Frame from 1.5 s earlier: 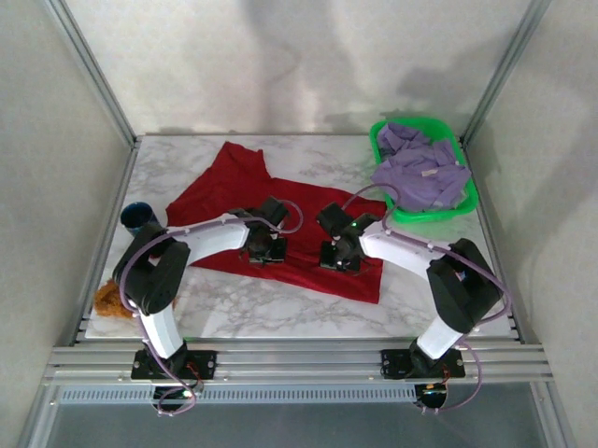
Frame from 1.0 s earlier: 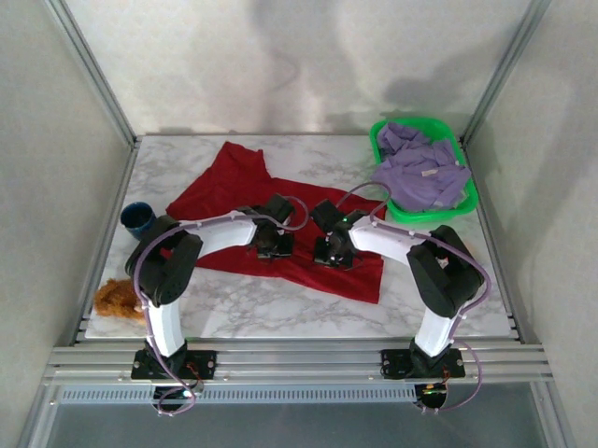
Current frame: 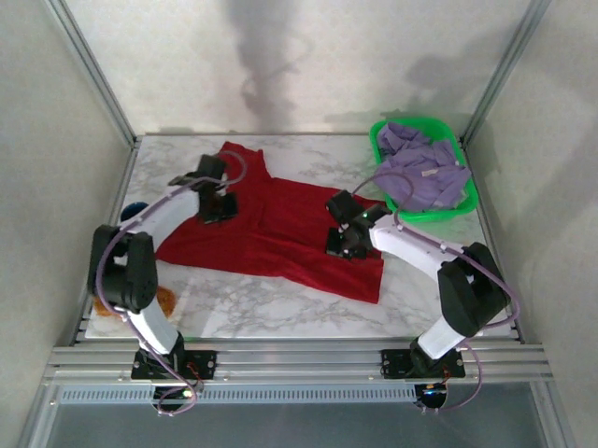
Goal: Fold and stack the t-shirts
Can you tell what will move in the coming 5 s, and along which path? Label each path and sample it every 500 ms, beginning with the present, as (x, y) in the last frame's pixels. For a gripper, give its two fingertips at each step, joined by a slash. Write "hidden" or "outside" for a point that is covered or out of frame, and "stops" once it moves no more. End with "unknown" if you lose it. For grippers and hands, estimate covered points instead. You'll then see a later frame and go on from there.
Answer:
red t-shirt: (267, 228) (268, 231) (268, 234) (268, 238) (270, 248) stops
left gripper: (221, 221)/(224, 220) (212, 237)/(215, 236) (203, 253)/(206, 252) (195, 261)/(199, 259) (194, 235)/(201, 231) (205, 186)/(216, 180) (217, 167)/(228, 159) (226, 166)/(236, 159) (227, 167)/(236, 161) (233, 168)/(235, 166) (219, 174)/(221, 172)
right gripper: (342, 256)/(346, 257) (344, 269)/(348, 271) (346, 283)/(351, 285) (348, 293)/(355, 295) (348, 286)/(365, 291) (349, 265)/(369, 270) (347, 255)/(368, 260) (351, 256)/(372, 262) (352, 257)/(373, 262) (355, 254)/(376, 259) (350, 234)/(370, 240)

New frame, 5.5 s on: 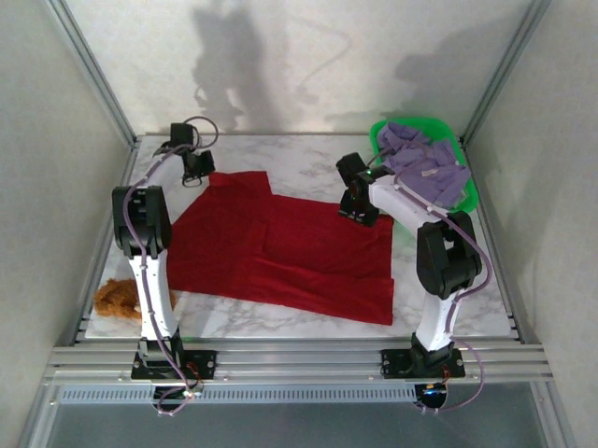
left gripper: (208, 175)/(210, 173) (201, 175)/(203, 174) (190, 173)/(192, 171) (195, 177)/(201, 173) (199, 181)/(207, 175) (200, 182)/(209, 176) (202, 183)/(211, 177) (206, 181)/(209, 178) (206, 166)/(208, 163) (203, 166)/(205, 163) (199, 165)/(201, 163)
right gripper: (347, 217)/(365, 225) (324, 216)/(347, 224) (292, 219)/(313, 226) (325, 212)/(347, 217) (347, 209)/(369, 212) (350, 213)/(370, 216) (353, 217)/(372, 219) (360, 218)/(364, 219) (365, 211)/(369, 212) (356, 219)/(365, 220) (346, 226)/(361, 229)

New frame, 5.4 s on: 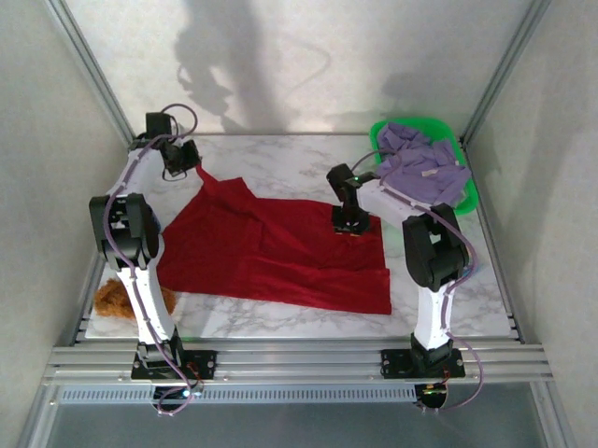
left gripper: (196, 165)/(198, 162) (197, 166)/(198, 163) (197, 167)/(199, 164) (197, 167)/(199, 164) (197, 167)/(199, 164) (197, 163)/(199, 160) (195, 153)/(197, 151) (192, 152)/(194, 149) (185, 161)/(187, 158) (178, 186)/(180, 183) (170, 220)/(172, 217)
right gripper: (338, 232)/(358, 235) (343, 233)/(362, 237) (347, 235)/(366, 240) (350, 234)/(367, 239) (354, 232)/(364, 235) (360, 225)/(364, 226) (366, 212)/(369, 213) (369, 205)/(372, 207) (374, 208)/(377, 210) (381, 228)/(383, 229) (385, 251)/(389, 253)

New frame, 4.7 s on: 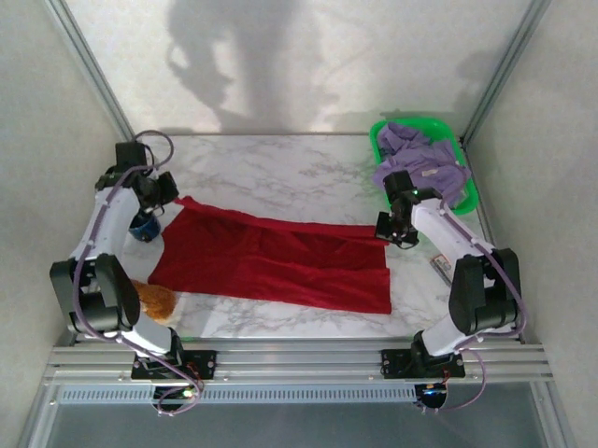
left gripper: (175, 201)/(177, 198) (166, 233)/(169, 231) (173, 235)/(180, 231) (180, 237)/(191, 232) (188, 238)/(202, 233) (198, 238)/(211, 234) (207, 238)/(220, 234) (217, 244)/(229, 241) (223, 269)/(234, 265) (210, 252)/(222, 248) (184, 259)/(195, 253)
right gripper: (384, 240)/(387, 242) (386, 259)/(390, 260) (377, 251)/(386, 254) (368, 243)/(382, 248) (361, 237)/(378, 243) (360, 239)/(378, 244) (359, 240)/(378, 245) (359, 241)/(377, 245) (359, 241)/(376, 245) (357, 240)/(375, 245) (291, 258)/(309, 261)

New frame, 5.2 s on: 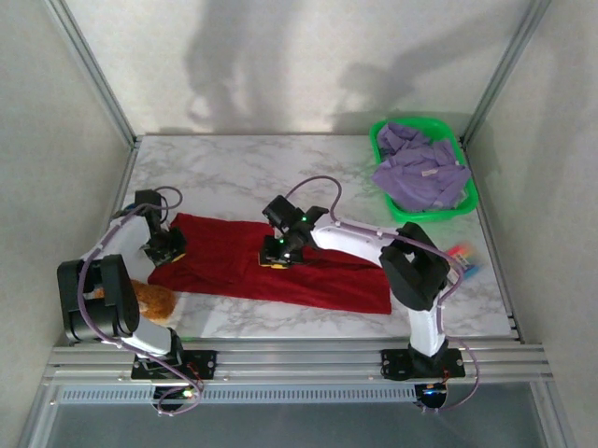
red t-shirt: (269, 264) (269, 264) (273, 262) (277, 259) (282, 255) (287, 253) (293, 251) (298, 248) (297, 239) stops
left gripper: (173, 261)/(184, 255) (182, 272)/(193, 266) (191, 263)/(202, 257) (199, 249)/(210, 243) (208, 234)/(218, 229) (217, 226)/(227, 221) (227, 219)/(236, 214) (236, 213)/(246, 207) (258, 181)/(267, 175) (255, 200)/(264, 195) (262, 194)/(271, 189)
right gripper: (264, 265)/(282, 267) (268, 260)/(285, 262) (290, 258)/(306, 260) (317, 257)/(330, 260) (344, 256)/(355, 260) (349, 265)/(360, 269) (349, 276)/(360, 280) (349, 287)/(360, 291) (331, 287)/(342, 291) (329, 289)/(340, 293) (320, 290)/(332, 293)

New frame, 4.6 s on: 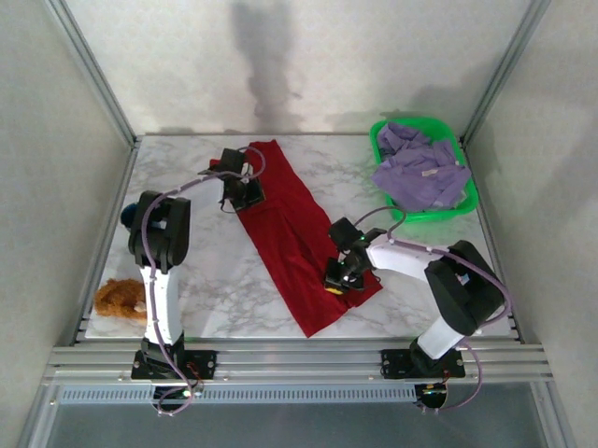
left gripper: (254, 204)/(263, 199) (263, 192)/(272, 186) (273, 179)/(281, 173) (275, 173)/(284, 167) (281, 168)/(288, 162) (272, 204)/(278, 195) (250, 268)/(256, 257) (249, 298)/(258, 287) (243, 318)/(257, 304) (248, 318)/(259, 307) (255, 313)/(258, 309)
right gripper: (329, 289)/(340, 293) (318, 290)/(330, 293) (308, 291)/(320, 293) (306, 295)/(318, 296) (308, 296)/(320, 298) (319, 298)/(335, 302) (337, 302)/(359, 309) (332, 304)/(357, 311) (327, 307)/(353, 314) (329, 308)/(346, 312) (333, 311)/(339, 312)

